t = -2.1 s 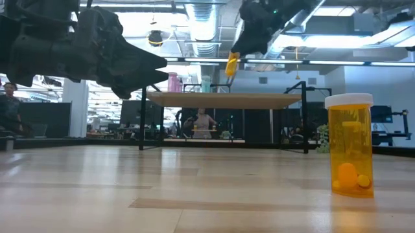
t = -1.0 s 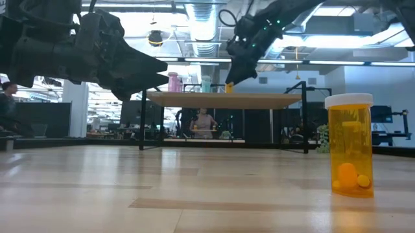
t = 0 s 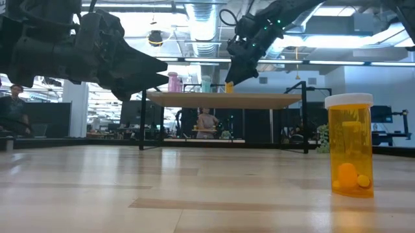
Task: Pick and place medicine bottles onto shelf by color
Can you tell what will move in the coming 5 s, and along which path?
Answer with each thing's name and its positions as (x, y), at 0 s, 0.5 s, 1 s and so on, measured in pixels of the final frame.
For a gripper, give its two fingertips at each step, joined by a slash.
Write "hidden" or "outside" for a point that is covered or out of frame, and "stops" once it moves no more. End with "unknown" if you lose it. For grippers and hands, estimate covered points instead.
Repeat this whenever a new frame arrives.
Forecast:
robot's left gripper: (168, 79)/(167, 68) (169, 79)/(166, 68) (169, 77)/(167, 62) (168, 76)/(165, 61) (151, 75)/(146, 57) outside outside outside outside outside outside
robot's right gripper: (225, 82)/(230, 87) (228, 71)/(233, 77) (246, 29)/(248, 39) outside/(252, 8) outside outside stops

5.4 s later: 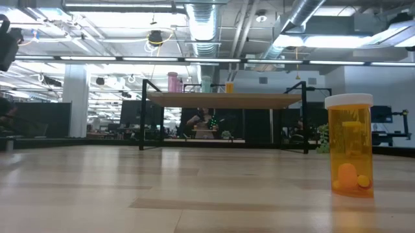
tall orange pill bottle: hidden hidden hidden hidden (122, 22) (189, 1) hidden (174, 6) (189, 14) (198, 20) (198, 21)
robot's left gripper: outside outside outside (28, 132)/(20, 134) (117, 56)/(110, 52) (189, 13)/(186, 6) outside (184, 23)/(182, 16) (199, 39)/(199, 34) stops
robot's right gripper: outside outside outside outside outside outside outside outside outside outside/(195, 8) (203, 3)/(197, 19)

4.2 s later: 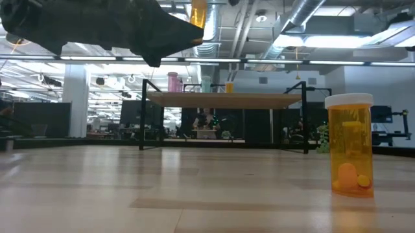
tall orange pill bottle: (198, 19) (198, 20) (198, 22) (198, 23) (198, 25) (198, 26) (200, 31) (201, 36) (200, 36) (202, 41) (211, 49)
robot's left gripper: (203, 40)/(203, 34) (202, 41)/(202, 36) (203, 38)/(203, 33) (202, 44)/(202, 38) (201, 47)/(201, 42) (201, 47)/(201, 42) (200, 54)/(201, 46) (197, 61)/(202, 51) (196, 64)/(202, 52) (192, 75)/(200, 64) (188, 85)/(196, 76)
robot's right gripper: outside outside/(195, 12) (202, 9)/(196, 25) (200, 5)/(194, 21) (200, 4)/(194, 21) (199, 7)/(195, 19) (203, 11)/(198, 23) (205, 15)/(200, 27) (204, 18)/(200, 29) (205, 25)/(202, 35) (212, 35)/(211, 44)

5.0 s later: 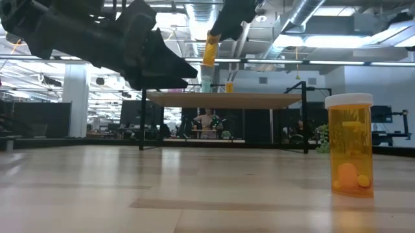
tall orange pill bottle: (211, 49) (223, 62) (230, 71) (229, 77) (229, 86) stops
robot's right gripper: (212, 35)/(211, 44) (223, 54)/(224, 59) (229, 64)/(231, 68) (225, 67)/(227, 71) (226, 79)/(229, 83) (227, 79)/(230, 83) (227, 78)/(231, 84) (228, 73)/(232, 79) (243, 37)/(245, 46) outside/(269, 3) outside

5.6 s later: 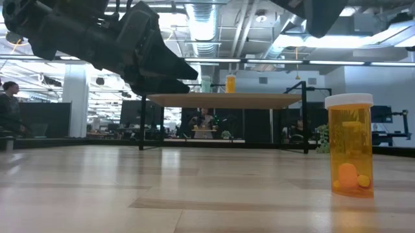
tall orange pill bottle: (350, 145) (350, 145) (350, 145) (350, 145) (350, 145) (349, 145) (348, 144) (359, 145) (368, 146) stops
robot's left gripper: (190, 89)/(197, 77) (188, 93)/(195, 81) (188, 93)/(196, 82) (188, 93)/(196, 82) (187, 94)/(196, 83) stops
robot's right gripper: outside/(319, 40) (384, 59)/(337, 81) outside/(329, 30) (406, 6)/(339, 56) (383, 6)/(327, 54) (382, 73)/(328, 103) (381, 75)/(328, 104) (381, 41)/(328, 80) (380, 42)/(327, 80) (381, 64)/(330, 94) (394, 71)/(337, 101)

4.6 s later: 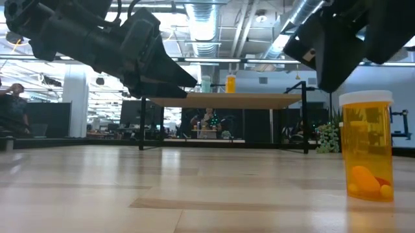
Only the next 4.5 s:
tall orange pill bottle: (368, 146) (368, 146) (364, 146) (364, 146) (355, 144) (346, 142) (326, 123) (287, 82) (257, 58) (250, 64)
robot's right gripper: (386, 61)/(332, 93) (394, 78)/(337, 106) (412, 110)/(349, 130) (405, 110)/(348, 129) (387, 112)/(346, 126) (371, 114)/(337, 127) (344, 95)/(319, 110) (296, 54)/(282, 70) (260, 45)/(255, 55) (252, 53)/(251, 59)

